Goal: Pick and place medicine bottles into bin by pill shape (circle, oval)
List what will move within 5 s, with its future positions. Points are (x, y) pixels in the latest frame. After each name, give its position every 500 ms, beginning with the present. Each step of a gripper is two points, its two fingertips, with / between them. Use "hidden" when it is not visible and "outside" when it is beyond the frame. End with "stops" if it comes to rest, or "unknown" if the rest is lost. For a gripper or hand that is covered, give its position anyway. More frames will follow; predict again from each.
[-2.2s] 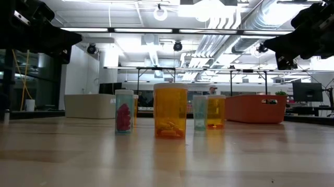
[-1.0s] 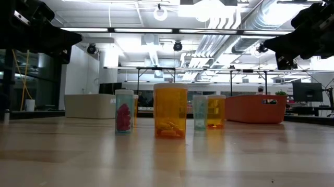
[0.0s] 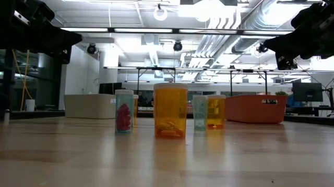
robot's right gripper: (264, 46)/(264, 46) (268, 5)/(268, 5) (234, 16)/(233, 21) (209, 41)/(208, 51) (209, 48)/(205, 58) (211, 43)/(206, 56) (216, 42)/(208, 56) (213, 79)/(207, 85) (210, 99)/(206, 98) (214, 103)/(210, 102) (216, 104)/(211, 103)

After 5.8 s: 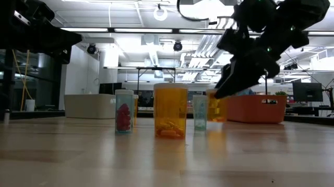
amber pill bottle with white cap: (217, 105) (220, 79) (233, 75) (244, 87) hidden hidden hidden hidden hidden hidden hidden
robot's left gripper: (81, 39)/(81, 39) (81, 39)/(81, 39) (81, 39)/(81, 39) (81, 39)/(81, 39) (81, 39)/(81, 39) (81, 39)/(81, 39) (81, 39)/(81, 39) (81, 39)/(81, 39) (81, 39)/(81, 39) (82, 25)/(82, 25) (88, 5)/(86, 0)
robot's right gripper: (214, 96)/(211, 96) (214, 59)/(212, 61) (230, 70)/(236, 69) (241, 85)/(249, 84) (234, 100)/(243, 99) (232, 103)/(241, 103) (230, 102)/(242, 101) (216, 61)/(225, 65) (189, 33)/(192, 41) (185, 25)/(186, 33) (185, 26)/(186, 34)

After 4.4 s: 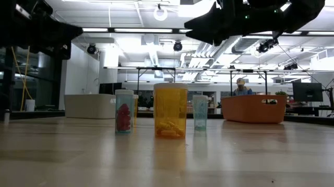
robot's left gripper: (82, 31)/(82, 31) (83, 4)/(82, 2) (118, 27)/(113, 13) (129, 39)/(125, 29) (126, 42)/(115, 31) (133, 70)/(120, 69) (138, 89)/(126, 92) (138, 98)/(125, 103) (135, 99)/(127, 102) (134, 99)/(129, 101) (137, 71)/(133, 71)

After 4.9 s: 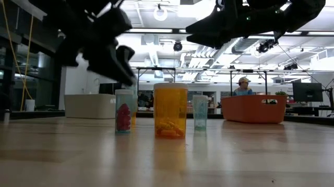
teal bottle with green pills: (130, 95) (132, 51) (133, 69) (113, 87) hidden hidden hidden hidden hidden hidden hidden
robot's left gripper: (137, 82)/(132, 83) (135, 44)/(131, 41) (131, 59)/(134, 61) (107, 86)/(111, 87) (104, 100)/(108, 101) (105, 100)/(109, 101) (104, 100)/(111, 102) (117, 66)/(123, 65) (126, 37)/(125, 30) (124, 34)/(122, 28) (124, 35)/(122, 29)

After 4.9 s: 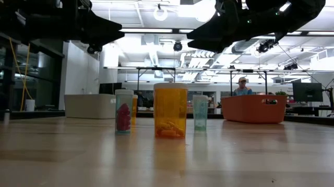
small amber pill bottle: hidden hidden hidden hidden hidden hidden hidden hidden (177, 88) (202, 80) (231, 83)
robot's left gripper: (124, 34)/(122, 28) (128, 55)/(128, 52) (130, 50)/(131, 47) (125, 61)/(126, 59) stops
robot's right gripper: (187, 38)/(188, 45) (187, 37)/(188, 46) (170, 69)/(175, 74) (157, 84)/(164, 88) (164, 92)/(170, 95) (166, 96)/(171, 100) (166, 102)/(171, 105) (165, 103)/(171, 105) (166, 94)/(169, 97) (194, 77)/(198, 77) (240, 64)/(248, 65)

